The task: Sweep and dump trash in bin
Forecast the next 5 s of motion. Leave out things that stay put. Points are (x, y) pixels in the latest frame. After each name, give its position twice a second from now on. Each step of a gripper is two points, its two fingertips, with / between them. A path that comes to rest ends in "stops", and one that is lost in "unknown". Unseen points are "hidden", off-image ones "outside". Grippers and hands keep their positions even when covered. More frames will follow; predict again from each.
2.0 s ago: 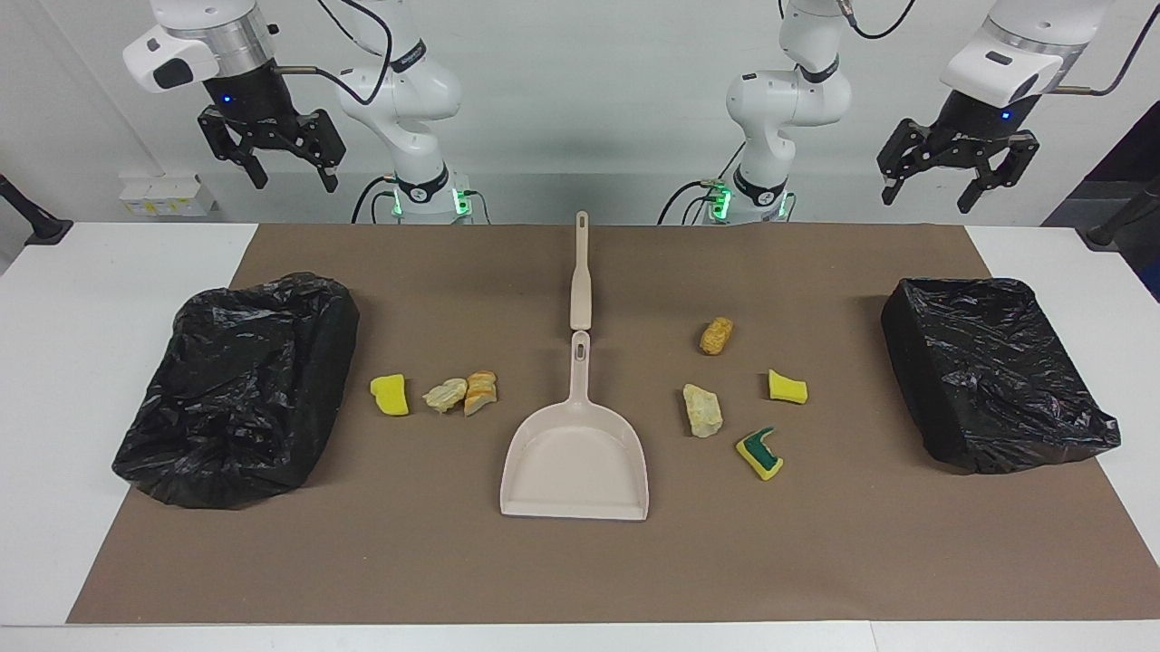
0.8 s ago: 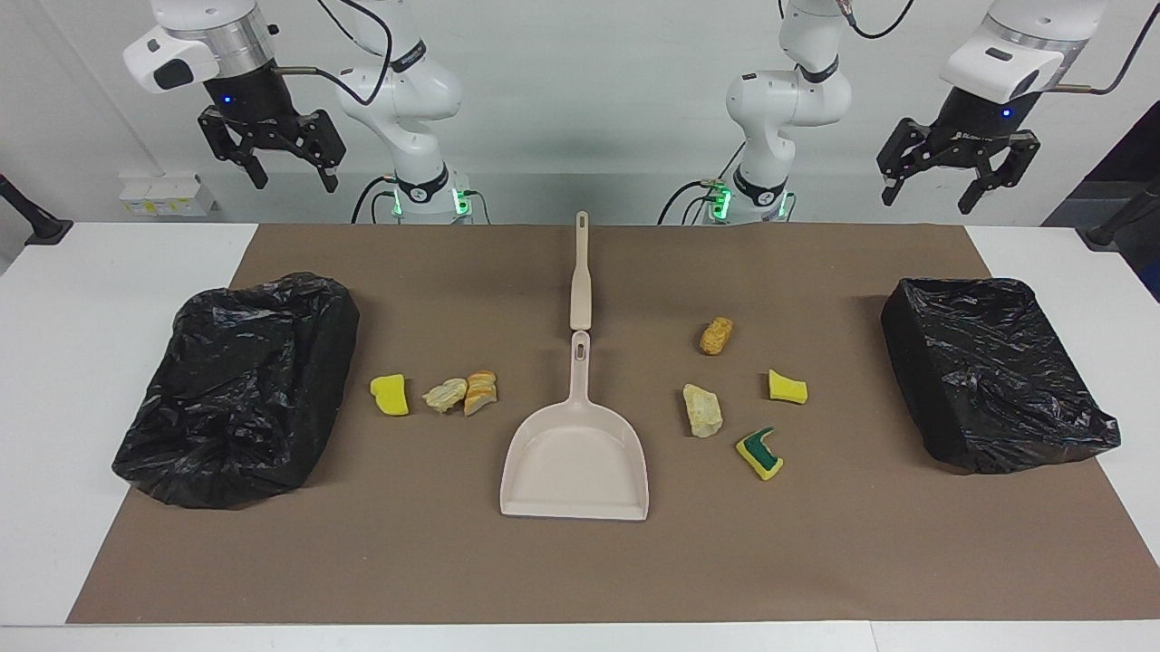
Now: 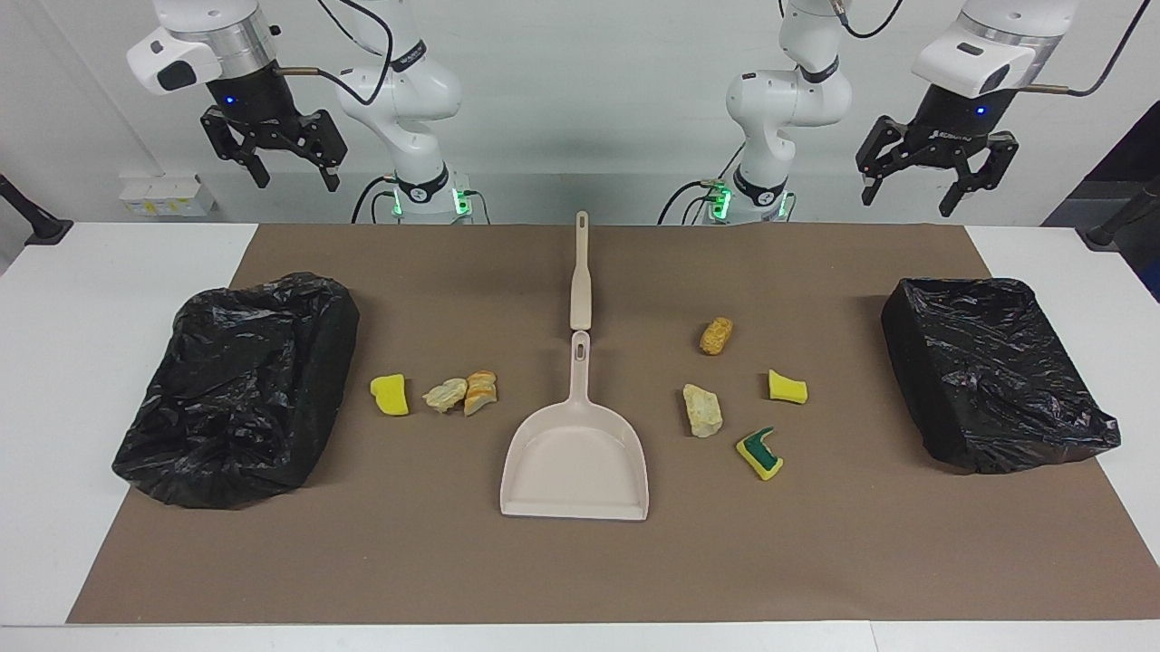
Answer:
beige hand brush: (580, 275) (580, 275) (580, 275) (580, 275) (580, 275) (580, 275) (580, 275) (598, 288) (672, 304) (775, 338) (804, 356)
robot's left gripper: (870, 202)/(943, 211) (826, 199)/(897, 212) (686, 196)/(747, 211) (580, 208)/(629, 220) (554, 240)/(597, 249) (567, 243)/(595, 246) (570, 246)/(594, 248) (594, 251)/(606, 251) (654, 259)/(667, 256) (745, 297)/(757, 291) (773, 309)/(786, 305)
robot's right gripper: (267, 184)/(332, 188) (268, 185)/(333, 189) (269, 185)/(333, 189) (271, 186)/(335, 190) (288, 211)/(351, 214) (313, 234)/(374, 236) (313, 235)/(374, 236) (313, 237)/(374, 238) (381, 271)/(442, 271) (505, 347)/(560, 351) (554, 366)/(604, 370)

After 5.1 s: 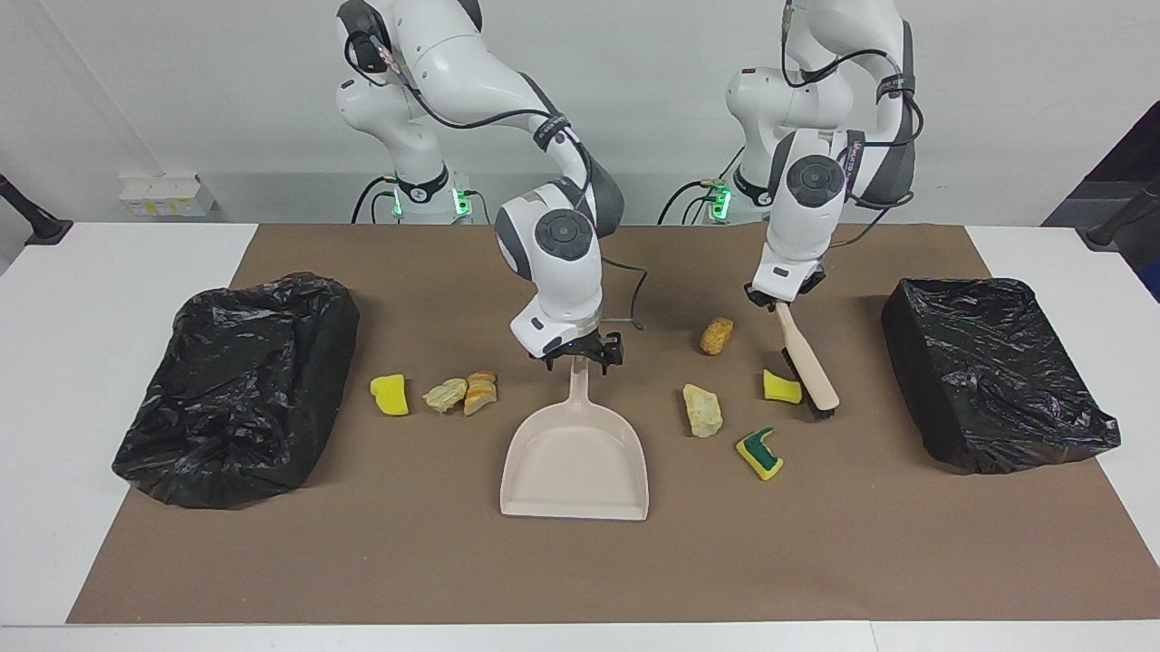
beige hand brush: (805, 359) (789, 368) (804, 376) (826, 408) (766, 406) (695, 382) (654, 350) (651, 328) (698, 288) (724, 280) (711, 307)
beige dustpan: (575, 451) (574, 452) (576, 445) (595, 396) (608, 368) (616, 371) (611, 375) (611, 375) (611, 366) stops
yellow sponge piece: (781, 386) (753, 385) (739, 384) (739, 384) (734, 381) (698, 358) (672, 350) (653, 351) (647, 337) stops
green and yellow sponge piece: (759, 453) (760, 455) (762, 460) (765, 462) (731, 456) (659, 437) (619, 410) (602, 400) (607, 390) stops
large croissant chunk: (701, 409) (701, 409) (701, 409) (701, 409) (697, 407) (663, 391) (626, 365) (607, 358) (604, 348) stops
robot's left gripper: (770, 309)/(782, 305) (751, 312)/(764, 311) (797, 315)/(811, 316) (817, 353)/(831, 355) (770, 353)/(783, 356) (704, 328)/(717, 333) (657, 292)/(669, 296) (637, 275)/(650, 276) (664, 240)/(675, 235) (678, 245)/(687, 237) (661, 279)/(668, 271)
robot's right gripper: (552, 367)/(602, 371) (561, 370)/(591, 374) (545, 366)/(564, 363) (521, 342)/(534, 330) (536, 341)/(542, 327) (544, 350)/(550, 336) stops

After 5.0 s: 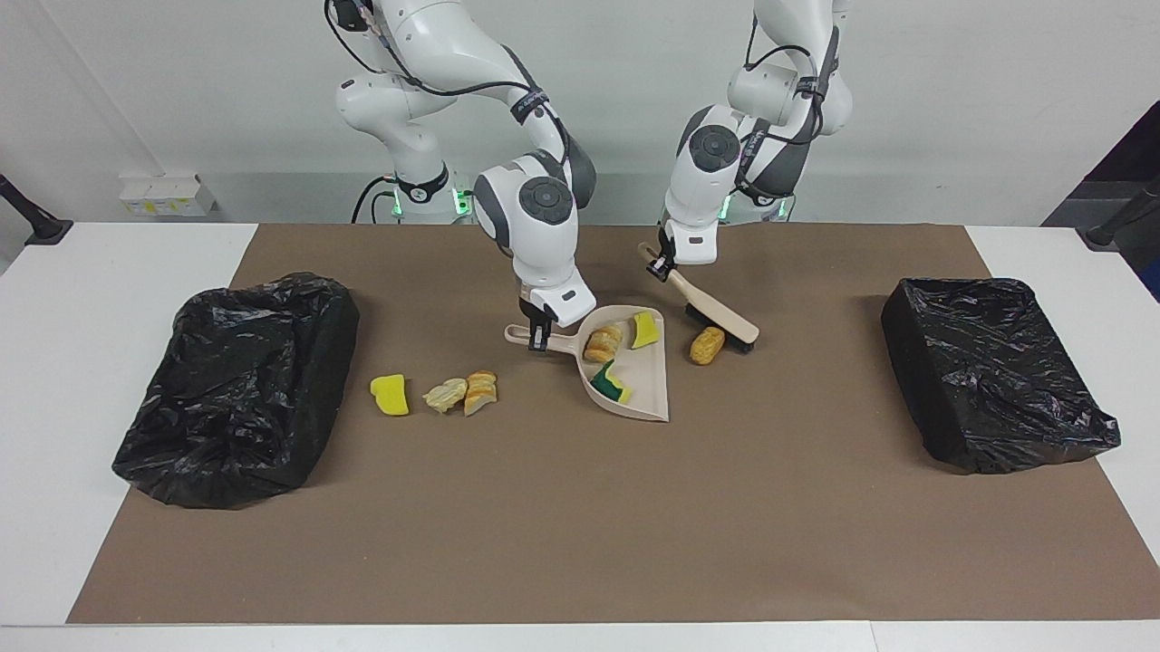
beige hand brush: (710, 308) (666, 321) (651, 311) (657, 297) (648, 288) (614, 264) (601, 254) (605, 257) (603, 257) stops
beige dustpan: (613, 359) (612, 360) (609, 362) (575, 364) (501, 360) (348, 329) (209, 302) (171, 313) (157, 307) (164, 281) (270, 302)
golden bread roll: (707, 344) (659, 378) (636, 398) (596, 403) (509, 404) (343, 375) (211, 349) (246, 381) (268, 391) stops
yellow sponge piece: (643, 330) (635, 331) (631, 333) (606, 336) (536, 333) (392, 306) (259, 286) (259, 318) (223, 401) stops
green and yellow sponge piece: (611, 384) (606, 382) (600, 382) (559, 383) (474, 378) (312, 346) (179, 319) (192, 345) (277, 324) (277, 324) hidden
large croissant chunk: (604, 342) (602, 344) (599, 346) (566, 345) (495, 336) (350, 306) (221, 282) (221, 306) (242, 341) (237, 344) hidden
robot's left gripper: (660, 280)/(667, 273) (635, 274)/(647, 273) (628, 266)/(641, 266) (650, 241)/(663, 240) (629, 240)/(641, 239) (595, 223)/(607, 222) (586, 215)/(597, 215) (590, 218)/(601, 217) (589, 219)/(601, 219) (580, 223)/(614, 222) (584, 234)/(629, 236)
robot's right gripper: (540, 353)/(542, 338) (539, 352)/(542, 338) (539, 352)/(542, 337) (519, 351)/(524, 337) (418, 327)/(427, 312) (256, 282)/(272, 268) (99, 242)/(118, 229) (63, 254)/(79, 241) (48, 256)/(62, 240) (39, 197)/(57, 184) (178, 211)/(201, 204)

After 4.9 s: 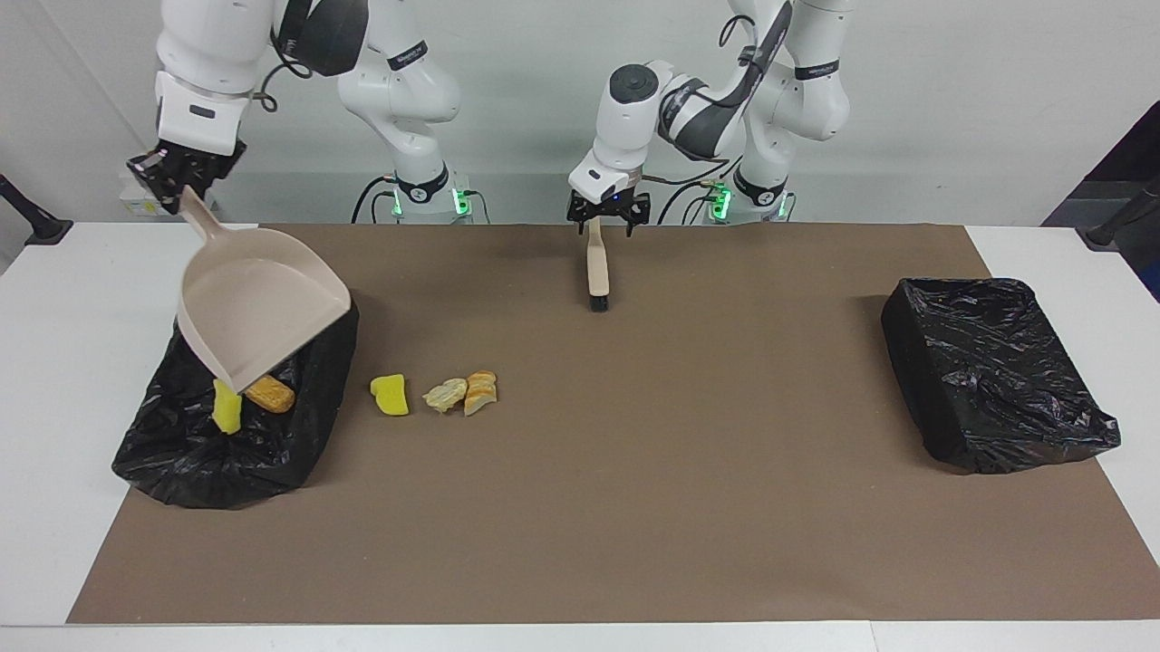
beige dustpan: (257, 297) (369, 341) (475, 397) (560, 444) (606, 449) stops
robot's left gripper: (581, 232)/(624, 234) (645, 237)/(699, 244) (782, 220)/(849, 227) (861, 198)/(932, 208) (874, 191)/(946, 202) (869, 179)/(941, 190) (864, 169)/(933, 179) (852, 176)/(923, 187) (732, 274)/(796, 285) (619, 338)/(675, 342) (596, 363)/(648, 364)
robot's right gripper: (165, 208)/(186, 199) (321, 248)/(343, 244) (468, 312)/(488, 313) (549, 355)/(568, 355) (594, 366)/(612, 365) (594, 375)/(612, 374) (573, 359)/(621, 356) (564, 261)/(618, 258) (584, 213)/(630, 209) (571, 198)/(613, 194) (578, 219)/(617, 216)

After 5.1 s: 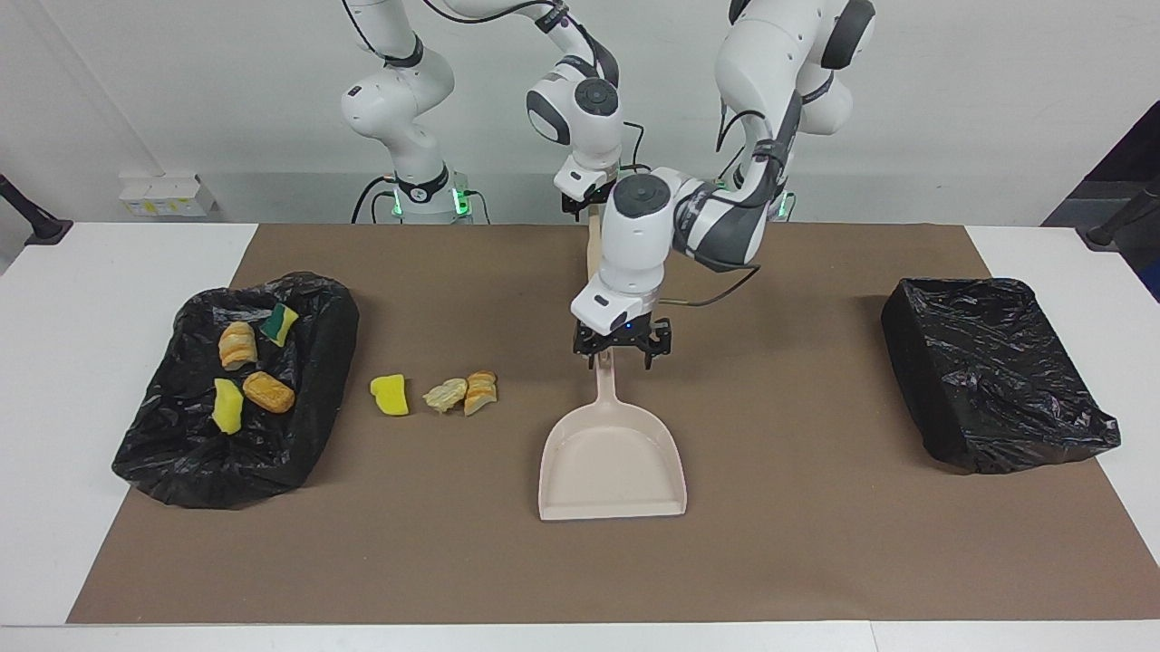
beige hand brush: (596, 254) (595, 254) (578, 260) (549, 270) (471, 302) (400, 340) (401, 356) (458, 351) (481, 346) (498, 340) (563, 318)
beige dustpan: (611, 453) (611, 453) (609, 454) (610, 448) (619, 424) (617, 412) (614, 394) (609, 372) (601, 353) stops
yellow sponge piece: (390, 393) (390, 393) (390, 393) (390, 393) (390, 393) (390, 393) (415, 389) (470, 380) (503, 375) (521, 369) (581, 349)
pale bread chunk: (444, 395) (444, 395) (444, 395) (444, 395) (444, 395) (444, 395) (462, 391) (507, 368) (545, 332) (558, 331) (598, 326)
small croissant chunk: (480, 391) (480, 391) (480, 391) (480, 391) (480, 391) (480, 391) (497, 388) (534, 380) (557, 369) (570, 361) (613, 357)
robot's left gripper: (593, 367)/(644, 367) (590, 383)/(634, 382) (595, 384)/(625, 384) (607, 383)/(624, 385) (647, 346)/(663, 352) (664, 349)/(677, 359) (672, 339)/(681, 352) (661, 331)/(669, 343) (658, 317)/(664, 329) stops
robot's right gripper: (579, 219)/(616, 216) (591, 221)/(602, 220) (586, 222)/(598, 221) (546, 228)/(558, 228) (472, 254)/(485, 255) (384, 291)/(398, 292) (378, 308)/(392, 309) (463, 298)/(476, 297) (468, 295)/(481, 295) (487, 290)/(500, 288) (552, 265)/(564, 262)

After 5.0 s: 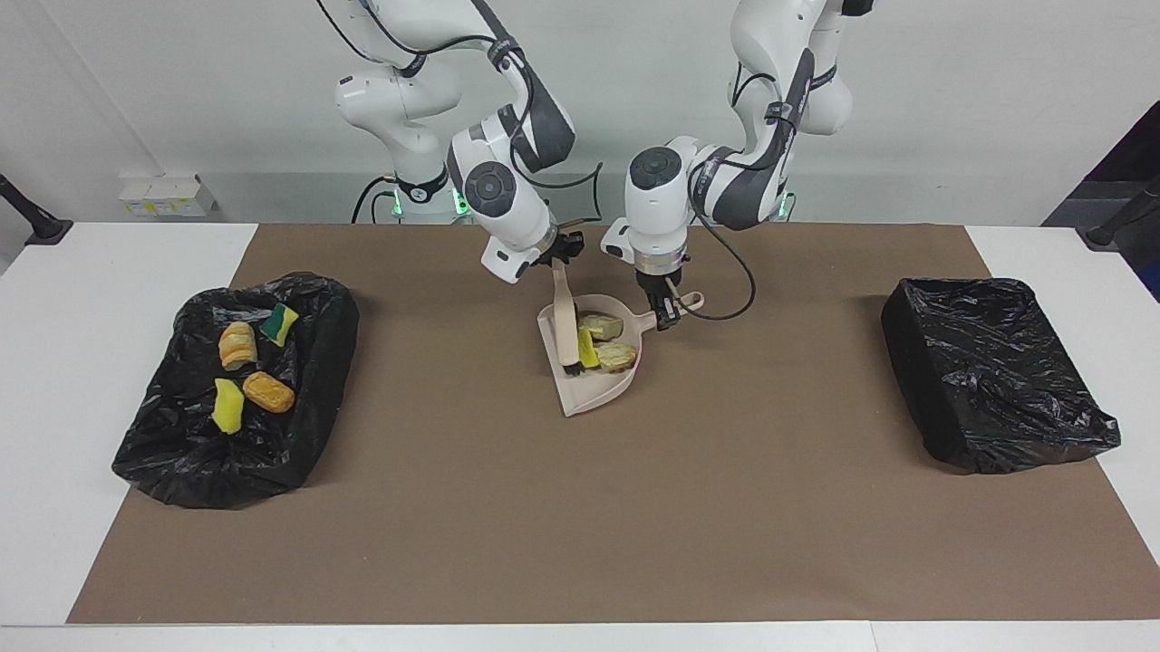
beige hand brush: (565, 317) (536, 308) (534, 298) (561, 281) (575, 255) (573, 228) (568, 226) (566, 233) (572, 254) (572, 262) (571, 268)
beige dustpan: (596, 350) (596, 350) (596, 350) (594, 350) (594, 350) (594, 350) (605, 359) (636, 376) (720, 385) (857, 364) (979, 340)
yellow sponge piece: (584, 348) (561, 347) (556, 337) (574, 325) (572, 323) (567, 331) (574, 351) (605, 369) (685, 378) (818, 355) (937, 330)
pale bread chunk: (600, 326) (598, 328) (600, 328) (604, 328) (605, 328) (602, 330) (612, 338) (643, 354) (723, 359) (854, 336) (970, 312)
small croissant chunk: (614, 357) (613, 357) (612, 357) (611, 358) (611, 357) (609, 359) (620, 367) (654, 382) (740, 389) (877, 366) (999, 340)
robot's left gripper: (656, 317)/(662, 329) (656, 317)/(661, 329) (655, 319)/(661, 331) (654, 320)/(660, 332) (654, 320)/(660, 332) (654, 321)/(659, 333) (664, 328)/(670, 340) (700, 344)/(707, 357) (783, 344)/(794, 356) (940, 322)/(954, 335) (1053, 281)/(1072, 293)
robot's right gripper: (552, 264)/(564, 261) (518, 250)/(531, 248) (526, 249)/(539, 248) (551, 224)/(563, 222) (570, 202)/(582, 201) (572, 171)/(584, 169) (561, 174)/(573, 174) (570, 187)/(583, 187) (572, 210)/(584, 211) (564, 226)/(576, 226) (556, 240)/(588, 240)

